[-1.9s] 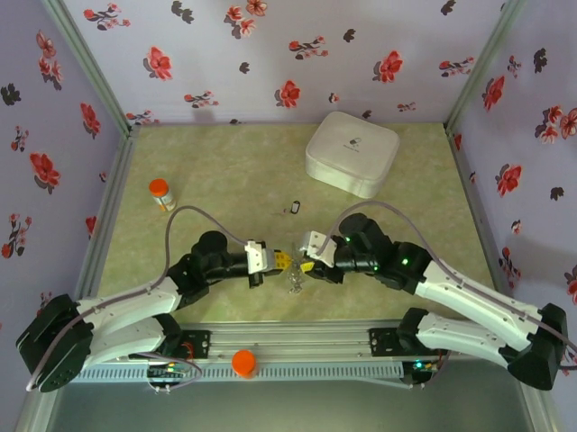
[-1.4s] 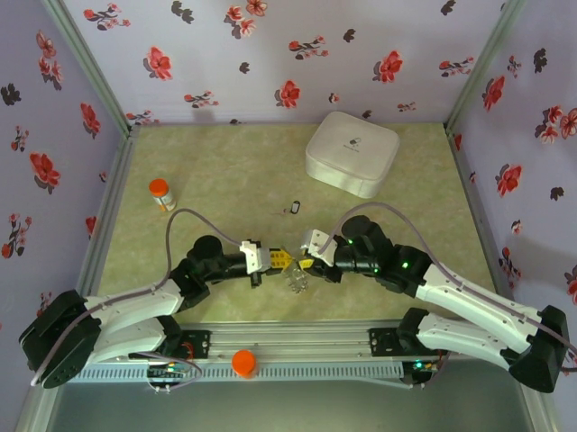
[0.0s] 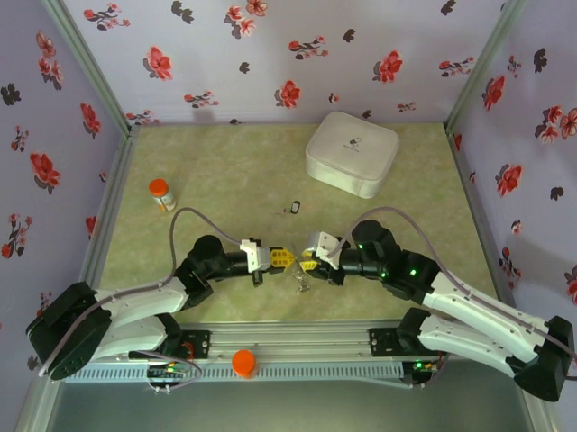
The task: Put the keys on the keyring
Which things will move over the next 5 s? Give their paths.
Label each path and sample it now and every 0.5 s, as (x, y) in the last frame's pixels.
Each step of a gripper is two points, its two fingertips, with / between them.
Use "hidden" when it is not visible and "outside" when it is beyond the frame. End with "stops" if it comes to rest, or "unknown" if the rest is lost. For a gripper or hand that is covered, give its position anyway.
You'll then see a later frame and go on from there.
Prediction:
metal keyring plate with small rings: (299, 271) (298, 271) (298, 273) (293, 273) (295, 271) (294, 270) (290, 271) (291, 270) (286, 269) (295, 269) (290, 266)
robot's right gripper: (302, 263)/(304, 255) (299, 258)/(299, 257) (298, 260)/(298, 260) (296, 264)/(296, 259) (304, 261)/(305, 254) (300, 259)/(300, 256) (297, 261)/(298, 259) (304, 262)/(306, 253) (295, 262)/(297, 257) (298, 261)/(302, 249) (306, 256)/(310, 245)

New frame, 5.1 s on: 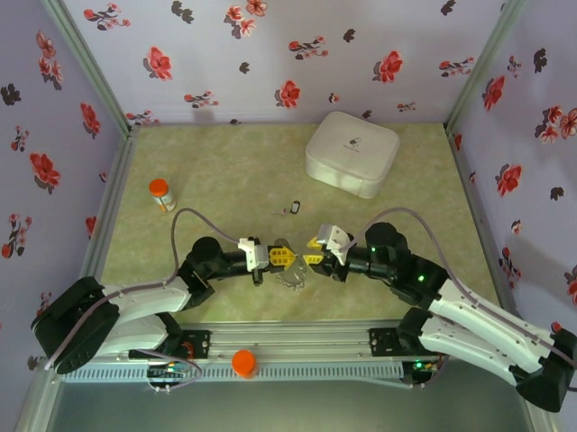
metal keyring plate with small rings: (288, 266) (292, 269) (292, 271) (292, 271) (290, 271) (283, 270) (292, 272) (300, 267) (279, 264) (262, 257) (265, 253)
robot's left gripper: (296, 257)/(296, 257) (296, 257)/(296, 257) (295, 258)/(295, 258) (293, 259)/(293, 259) (293, 257)/(293, 257) (293, 257)/(293, 257) (294, 261)/(294, 261) (292, 258)/(292, 258) (245, 215)/(271, 245) (174, 191)/(212, 194) (196, 204)/(230, 206)
robot's right gripper: (305, 256)/(309, 246) (300, 257)/(300, 257) (298, 259)/(298, 259) (301, 268)/(303, 256) (294, 264)/(296, 257) (293, 262)/(293, 262) (295, 262)/(295, 262) (304, 258)/(305, 257) (282, 251)/(282, 251) (266, 240)/(266, 240) (310, 259)/(310, 258)

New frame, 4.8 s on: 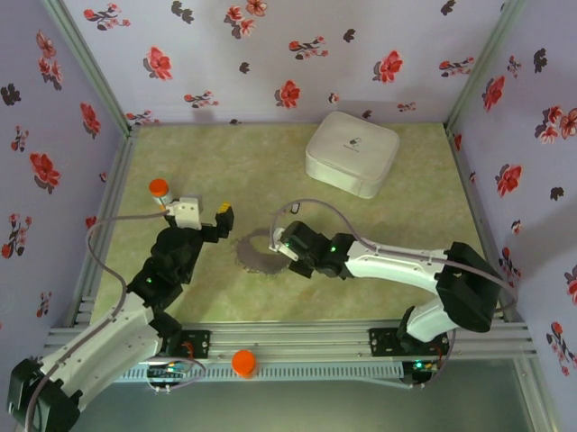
metal keyring plate with small rings: (262, 252) (270, 255) (277, 257) (280, 258) (280, 258) (280, 258) (280, 258) (280, 257) (278, 255) (279, 257) (280, 260)
robot's left gripper: (190, 198)/(225, 201) (206, 212)/(236, 214) (238, 216)/(265, 221) (243, 232)/(269, 238) (248, 232)/(274, 236) (262, 239)/(286, 238) (261, 247)/(283, 244) (262, 246)/(282, 243) (256, 241)/(277, 239) (244, 234)/(266, 233) (242, 235)/(265, 234)
robot's right gripper: (297, 252)/(298, 251) (316, 263)/(318, 257) (311, 245)/(324, 234) (319, 259)/(332, 256) (318, 265)/(327, 266) (312, 270)/(319, 271) (310, 270)/(313, 270) (308, 268)/(311, 269) (308, 265)/(308, 265) (307, 275)/(310, 273) (296, 273)/(304, 269)

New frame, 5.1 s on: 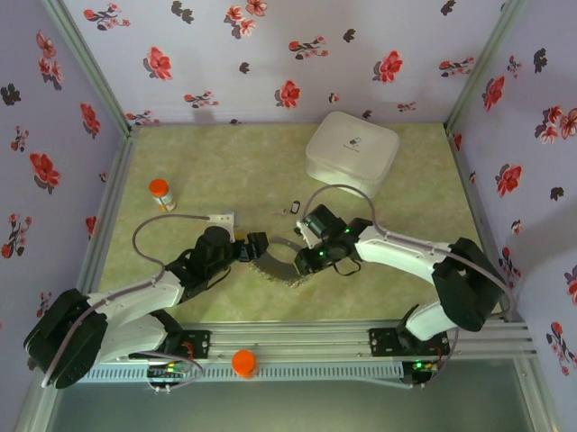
metal keyring plate with small rings: (280, 260) (280, 260) (280, 260) (280, 260) (280, 260) (280, 260) (282, 255) (290, 248) (291, 249) stops
key with blue tag: hidden hidden hidden hidden hidden (308, 260) (306, 254) (297, 241) (293, 244) (288, 247) (287, 253)
robot's left gripper: (242, 235)/(265, 234) (242, 235)/(264, 235) (243, 235)/(265, 234) (243, 234)/(265, 233) (243, 234)/(265, 233) (243, 233)/(265, 232) (241, 228)/(264, 229) (230, 219)/(256, 225) (246, 212)/(260, 223) (274, 223)/(280, 237) (285, 229)/(287, 238)
robot's right gripper: (300, 267)/(308, 264) (313, 267)/(323, 266) (310, 268)/(318, 277) (306, 266)/(311, 274) (309, 267)/(311, 271) (312, 266)/(314, 268) (316, 264)/(316, 264) (315, 234)/(315, 234) (306, 231)/(306, 231) (300, 234)/(300, 234) (295, 235)/(295, 235)

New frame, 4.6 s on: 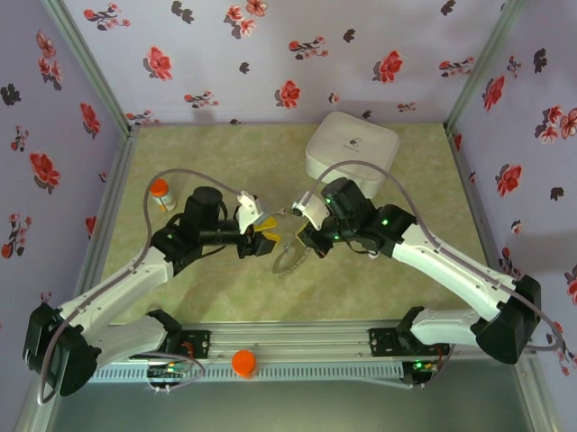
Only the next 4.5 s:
key with blue tag: (288, 247) (287, 254) (286, 260) (286, 263) (284, 259) (282, 257) (287, 258) (295, 262) (291, 265) (288, 268)
robot's left gripper: (277, 224)/(282, 238) (286, 231)/(287, 241) (288, 240)/(288, 240) (287, 241)/(287, 241) (284, 233)/(284, 233) (285, 235)/(285, 235) (285, 229)/(285, 244) (282, 233)/(284, 246) (283, 239)/(284, 247) (284, 244)/(284, 244)
robot's right gripper: (300, 234)/(300, 234) (293, 235)/(293, 235) (290, 239)/(290, 239) (295, 236)/(300, 225) (297, 240)/(300, 229) (288, 240)/(290, 233) (288, 235)/(288, 235) (290, 235)/(290, 235) (284, 242)/(284, 242) (293, 239)/(295, 229)

